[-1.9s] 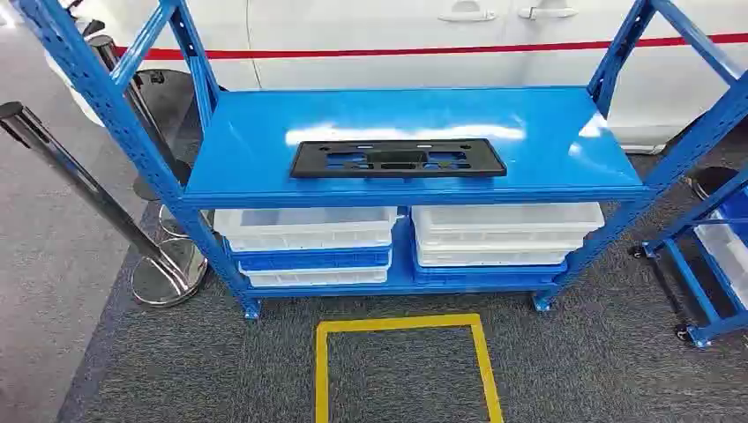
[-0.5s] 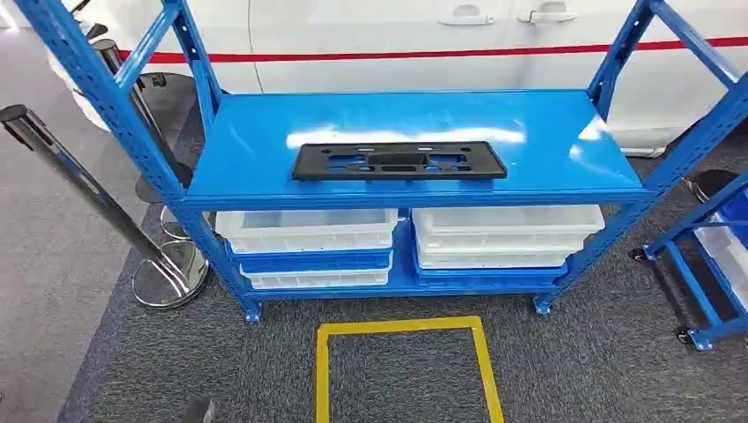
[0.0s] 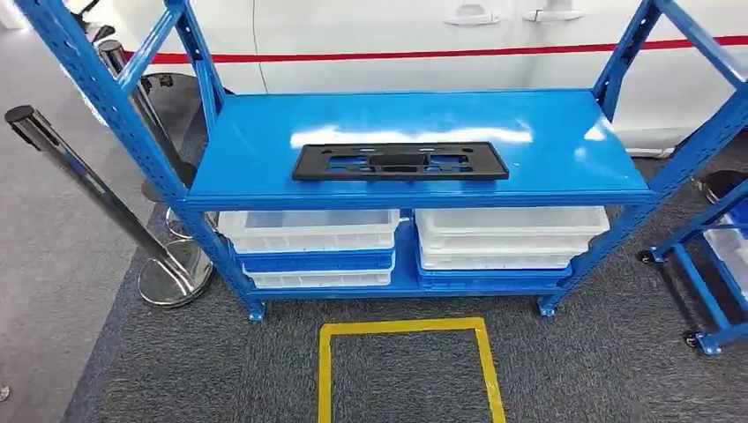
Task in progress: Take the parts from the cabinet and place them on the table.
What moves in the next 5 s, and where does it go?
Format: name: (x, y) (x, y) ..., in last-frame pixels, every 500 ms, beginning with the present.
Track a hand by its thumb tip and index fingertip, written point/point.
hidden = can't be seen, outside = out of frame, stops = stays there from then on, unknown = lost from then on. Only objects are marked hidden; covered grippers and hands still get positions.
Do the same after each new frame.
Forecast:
black license plate holder: (400, 161) (415, 159) (420, 157) (428, 157) (418, 154) (435, 154) (431, 153) (427, 153) (425, 154) (425, 156) (426, 161)
right robot hand: outside outside (458, 381)/(460, 358) (457, 351)/(463, 318) (436, 279)/(427, 251) (410, 243)/(395, 213) (426, 226)/(414, 192) (441, 220)/(430, 186) (450, 221)/(441, 189) (457, 222)/(449, 190) (461, 222)/(454, 190)

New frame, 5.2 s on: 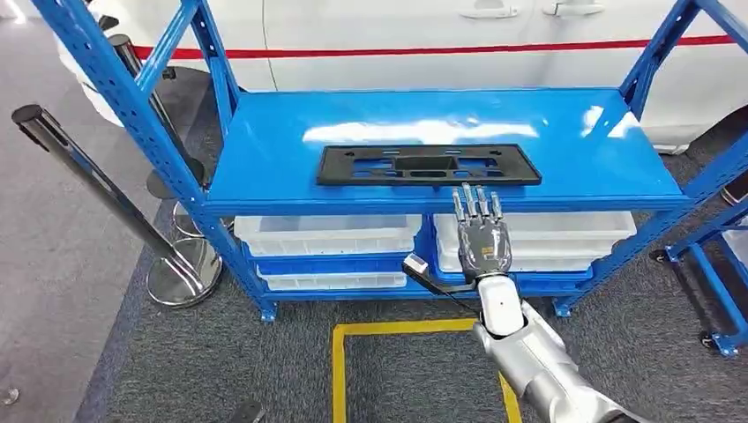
black license plate holder: (427, 165) (427, 181) (432, 199) (433, 215) (424, 218) (435, 223) (422, 243) (409, 263) (406, 242) (403, 221) (392, 216)
right robot hand: (462, 222)/(455, 190) (469, 224)/(463, 194) (481, 227)/(475, 193) (494, 229)/(488, 192) (504, 232)/(506, 195) (502, 234)/(503, 200) (499, 238)/(502, 209) (497, 242)/(501, 217) (499, 236)/(499, 216) (502, 230)/(497, 216) (508, 230)/(499, 215)

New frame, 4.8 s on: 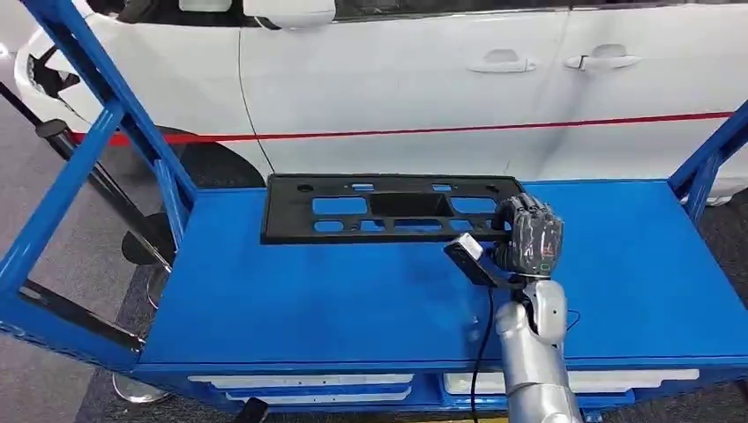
black license plate holder: (401, 208) (378, 227) (356, 246) (339, 260) (321, 273) (298, 294) (276, 314) (283, 314) (313, 255) (325, 241) (330, 234)
right robot hand: (504, 227)/(496, 215) (514, 235)/(504, 214) (525, 243)/(512, 213) (528, 248)/(512, 213) (509, 248)/(494, 217) (478, 256)/(464, 226) (442, 270)/(429, 240) (435, 271)/(422, 242) (464, 238)/(450, 217) (472, 227)/(460, 207) (477, 222)/(464, 201)

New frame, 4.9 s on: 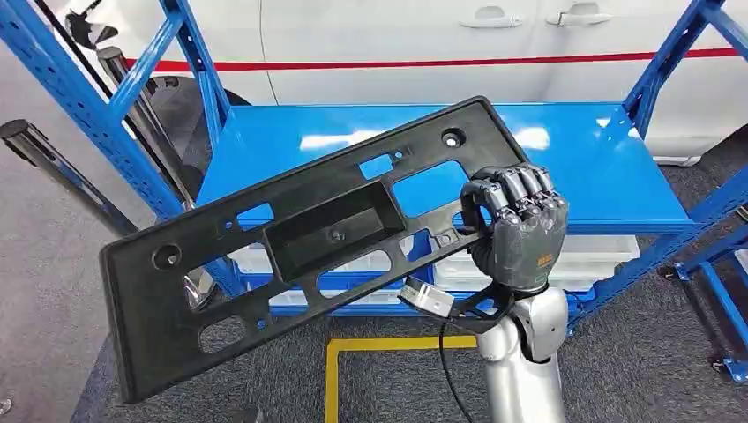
black license plate holder: (332, 234) (323, 234) (316, 235) (314, 234) (312, 234) (309, 234) (308, 233) (306, 233) (306, 234) (306, 237) (305, 241)
right robot hand: (478, 223)/(465, 202) (471, 219)/(458, 198) (465, 215)/(452, 195) (462, 215)/(449, 194) (459, 214)/(446, 193) (456, 213)/(444, 192) (453, 211)/(441, 190) (451, 210)/(438, 188) (449, 211)/(436, 188) (449, 213)/(435, 192) (449, 215)/(434, 194)

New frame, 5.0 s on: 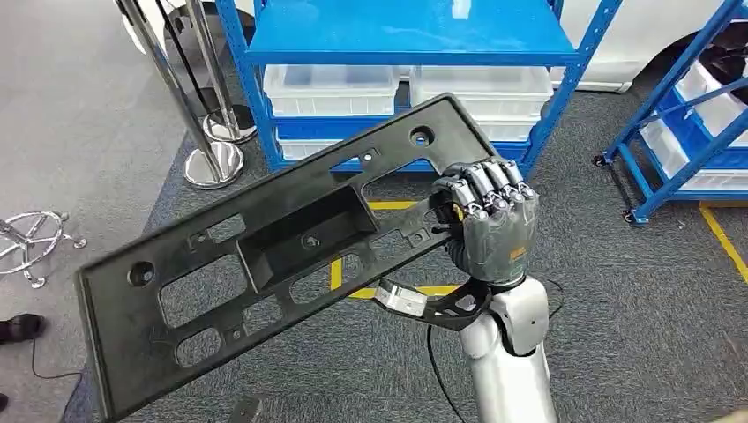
black license plate holder: (305, 241) (302, 242) (297, 243) (281, 246) (275, 249) (277, 254) (280, 257) stops
right robot hand: (449, 215)/(434, 194) (445, 216)/(430, 195) (439, 217)/(425, 196) (425, 213)/(411, 192) (416, 214)/(401, 192) stops

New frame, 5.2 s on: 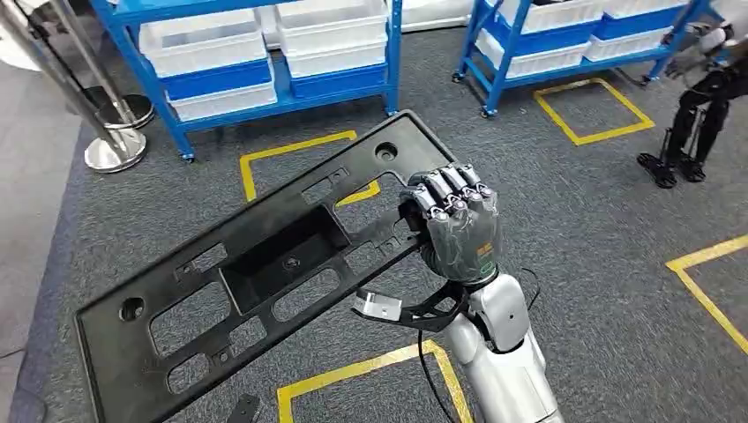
black license plate holder: (285, 258) (286, 256) (289, 255) (285, 258) (282, 260) (283, 261) (287, 261) (292, 252) (298, 246) (306, 235) (310, 230)
right robot hand: (417, 219)/(402, 197) (420, 215)/(406, 194) (421, 214)/(407, 193) (419, 215)/(405, 194) (415, 217)/(401, 196) (417, 217)/(403, 196) (420, 217)/(405, 196) (424, 213)/(410, 192) (430, 209)/(416, 188) (440, 197)/(426, 176) (445, 193)/(432, 172)

